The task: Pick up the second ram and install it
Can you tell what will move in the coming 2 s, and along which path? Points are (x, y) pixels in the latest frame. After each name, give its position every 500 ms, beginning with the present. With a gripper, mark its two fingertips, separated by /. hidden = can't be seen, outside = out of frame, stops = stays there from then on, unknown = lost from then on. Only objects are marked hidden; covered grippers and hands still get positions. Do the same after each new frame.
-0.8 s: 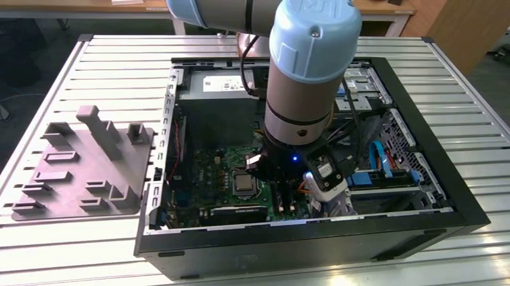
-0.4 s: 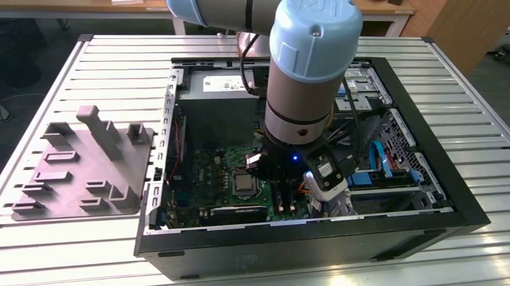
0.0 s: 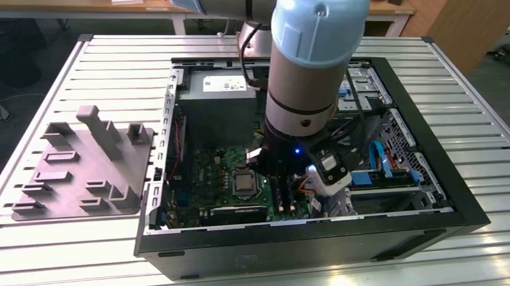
gripper: (282, 185)/(282, 185) (283, 181)/(283, 181) (284, 180)/(284, 180) (282, 171)/(282, 171) (282, 169)/(282, 169)

